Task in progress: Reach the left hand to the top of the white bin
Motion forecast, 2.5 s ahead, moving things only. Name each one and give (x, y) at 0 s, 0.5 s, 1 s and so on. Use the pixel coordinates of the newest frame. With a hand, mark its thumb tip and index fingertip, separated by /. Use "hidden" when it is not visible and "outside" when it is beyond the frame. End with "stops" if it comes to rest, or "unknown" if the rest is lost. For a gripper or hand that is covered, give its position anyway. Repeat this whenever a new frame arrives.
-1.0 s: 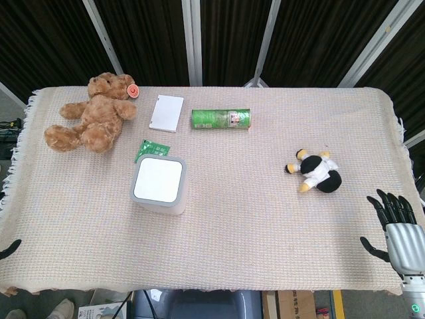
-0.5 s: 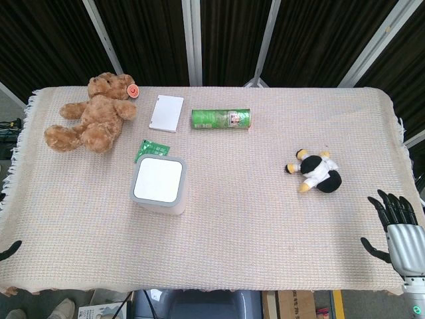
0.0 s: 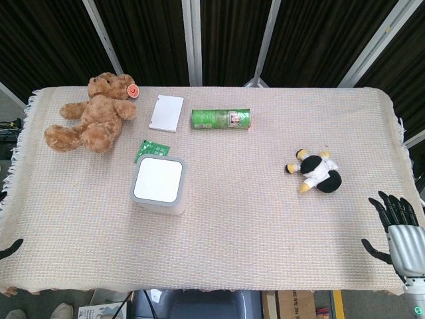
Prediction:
left hand: (21, 241)/(6, 193) (33, 221)/(27, 180) (64, 194)/(80, 175) (106, 196)/(125, 183) (128, 198)/(145, 186) (139, 198)/(154, 187)

